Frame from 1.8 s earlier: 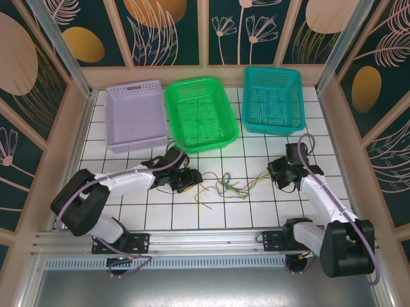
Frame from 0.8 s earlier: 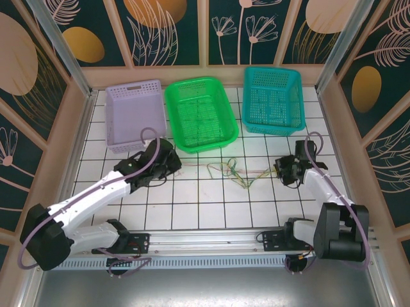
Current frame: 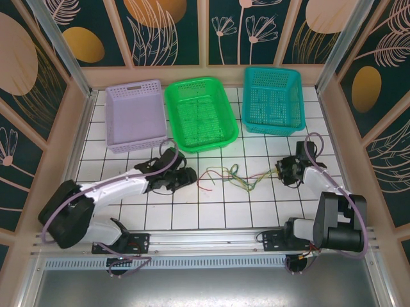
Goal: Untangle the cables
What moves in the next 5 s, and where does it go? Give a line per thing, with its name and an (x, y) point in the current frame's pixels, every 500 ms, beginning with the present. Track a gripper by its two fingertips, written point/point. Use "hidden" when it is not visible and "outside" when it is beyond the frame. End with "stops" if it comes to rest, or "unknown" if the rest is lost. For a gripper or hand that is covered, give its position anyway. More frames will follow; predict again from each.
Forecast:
red cable: (229, 177) (232, 176) (234, 176) (236, 178) (236, 179) (236, 178) (236, 178) (234, 179) (232, 179) (215, 173) (182, 157)
yellow cable: (249, 181) (251, 182) (252, 183) (255, 182) (257, 181) (256, 182) (256, 182) (257, 182) (258, 182) (258, 182) (257, 179)
yellow cable: (251, 181) (253, 182) (254, 183) (257, 182) stops
green cable: (243, 179) (246, 180) (249, 182) (252, 181) (254, 180) stops
robot's left gripper: (184, 182)/(194, 178) (195, 190)/(205, 185) (200, 186)/(206, 183) (202, 172)/(214, 169) (217, 174)/(224, 166) (223, 190)/(229, 178) (227, 184)/(230, 176) (226, 183)/(226, 182) (220, 181)/(220, 181) (197, 176)/(197, 175) (155, 165)/(156, 165)
robot's right gripper: (277, 169)/(277, 171) (276, 164)/(280, 177) (277, 167)/(282, 181) (275, 163)/(283, 177) (275, 162)/(281, 172) (272, 168)/(275, 176) (270, 170)/(274, 177) (265, 178)/(272, 189) (265, 183)/(269, 190) (268, 187)/(268, 188) (268, 187)/(268, 187)

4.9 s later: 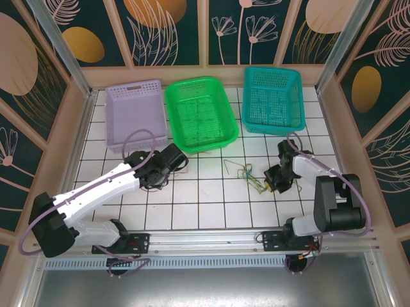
red cable: (184, 161) (174, 142) (195, 119) (213, 106) (225, 102) (243, 100) (260, 97) (279, 93) (282, 80) (268, 99) (262, 104)
yellow cable: (258, 182) (254, 168) stops
yellow cable: (259, 183) (256, 168) stops
green cable: (256, 181) (249, 167) stops
robot's left gripper: (161, 171)/(161, 170) (161, 132)/(161, 132) (182, 104)/(183, 104) (207, 92)/(208, 93) (218, 86)/(219, 86) (219, 92)/(219, 92) (198, 76)/(225, 74) (201, 95)/(221, 90) (199, 116)/(217, 110) (199, 119)/(217, 113) (201, 135)/(216, 130)
robot's right gripper: (268, 187)/(268, 188) (262, 153)/(270, 163) (236, 122)/(247, 125) (206, 119)/(218, 115) (218, 112)/(235, 107) (221, 109)/(222, 108) (244, 99)/(245, 99) (274, 78)/(275, 78) (278, 62)/(278, 62) (272, 73)/(277, 80) (289, 89)/(296, 98)

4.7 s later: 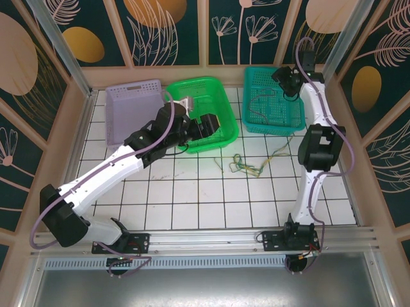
yellow cable: (254, 168) (254, 168) (254, 168) (254, 168) (252, 173) (234, 171) (209, 180) stops
yellow cable: (256, 168) (256, 168) (256, 168) (256, 169) (254, 171) (237, 169) (211, 177) (211, 177) (211, 177) (210, 175) (209, 171)
green cable: (249, 167) (249, 167) (249, 167) (250, 168) (248, 173) (229, 175) (202, 184) (202, 184) (202, 184) (202, 182) (201, 180)
robot's left gripper: (199, 126)/(216, 121) (204, 142)/(216, 139) (222, 167)/(234, 163) (234, 177)/(248, 166) (242, 175)/(245, 172) (219, 177)/(220, 175) (185, 190)/(186, 188) (186, 188)/(187, 186) (188, 188)/(189, 186) (185, 188)/(188, 183) (187, 182)/(189, 178)
robot's right gripper: (275, 78)/(283, 87) (280, 126)/(286, 135) (270, 152)/(273, 159) (274, 155)/(274, 155) (269, 159)/(269, 159) (261, 164)/(261, 164) (267, 152)/(268, 152) (235, 173)/(238, 179) (222, 183)/(225, 190) (229, 178)/(229, 178) (232, 172)/(233, 172)

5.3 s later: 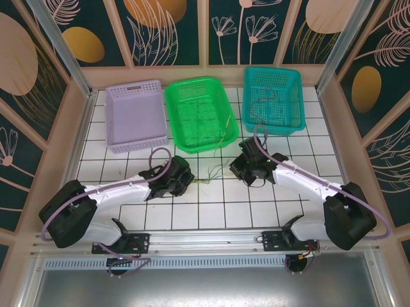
yellow cable: (206, 180) (208, 183) (210, 189) (210, 189) (210, 190) (209, 191) (207, 191) (210, 190) stops
yellow cable: (209, 169) (214, 172) (220, 175) (221, 175) (221, 174) (222, 169) (216, 161) (214, 150) (212, 146) (198, 141) (190, 146)
green cable: (202, 178) (205, 180) (211, 179) (212, 179) (212, 179) (213, 177) (210, 170) (210, 160) (208, 157) (194, 153) (186, 157)
robot's left gripper: (187, 183)/(190, 178) (182, 187)/(189, 178) (184, 174)/(196, 167) (197, 176)/(209, 175) (202, 174)/(217, 182) (202, 167)/(216, 184) (214, 174)/(214, 174) (218, 162)/(219, 163) (219, 162)/(220, 163) (208, 160)/(209, 161) (195, 167)/(196, 168)
robot's right gripper: (234, 171)/(234, 171) (237, 172)/(238, 173) (245, 174)/(245, 174) (244, 170)/(245, 170) (243, 161)/(244, 161) (243, 161)/(243, 162) (244, 156)/(244, 157) (250, 147)/(257, 153) (234, 177)/(243, 179) (231, 168)/(239, 173) (230, 173)/(231, 173)

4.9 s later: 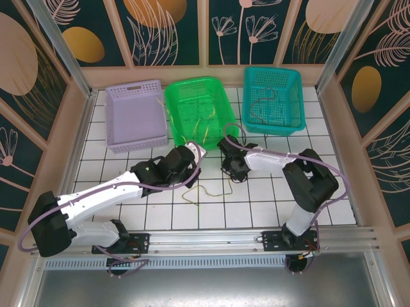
yellow cable: (212, 191) (219, 177) (277, 118) (267, 114) (263, 120) (259, 120) (254, 119) (253, 116) (260, 108) (267, 100) (274, 92)
yellow cable: (190, 145) (190, 148) (220, 162) (240, 173) (244, 178) stops
green cable: (186, 156) (184, 160) (209, 173) (224, 181) (225, 185) (222, 186) stops
robot's left gripper: (196, 167)/(197, 167) (193, 172)/(194, 173) (212, 186)/(212, 187) (226, 187)/(226, 188) (227, 187)/(228, 193) (223, 162)/(232, 176) (215, 137)/(237, 138) (221, 131)/(233, 127) (225, 143)/(226, 143) (234, 163)/(234, 164) (234, 162)/(234, 162)
robot's right gripper: (229, 172)/(232, 174) (247, 155)/(247, 155) (323, 102)/(323, 102) (312, 91)/(312, 91) (303, 97)/(303, 97) (300, 96)/(300, 96) (292, 95)/(292, 96) (287, 96)/(287, 96) (293, 79)/(293, 79) (288, 61)/(289, 61) (286, 56)/(286, 56)

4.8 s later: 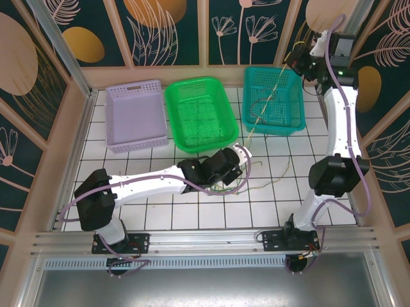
yellow cable: (270, 97) (279, 84) (263, 85) (243, 90) (228, 97) (214, 97) (183, 97) (152, 96) (142, 101) (146, 110) (149, 116)
robot's left gripper: (235, 162)/(236, 163) (221, 163)/(230, 173) (200, 111)/(224, 121) (219, 94)/(238, 105) (228, 99)/(235, 103) (219, 94)/(220, 95) (141, 77)/(142, 77) (134, 92)/(134, 92) (146, 104)/(146, 104) (149, 116)/(150, 115) (150, 117)/(151, 116)
robot's right gripper: (288, 58)/(288, 58) (295, 42)/(295, 42) (283, 37)/(284, 37) (245, 55)/(245, 55) (232, 61)/(232, 61) (228, 56)/(236, 61) (232, 68)/(243, 74) (226, 77)/(237, 82) (225, 85)/(235, 90) (226, 88)/(236, 93) (227, 93)/(236, 98)

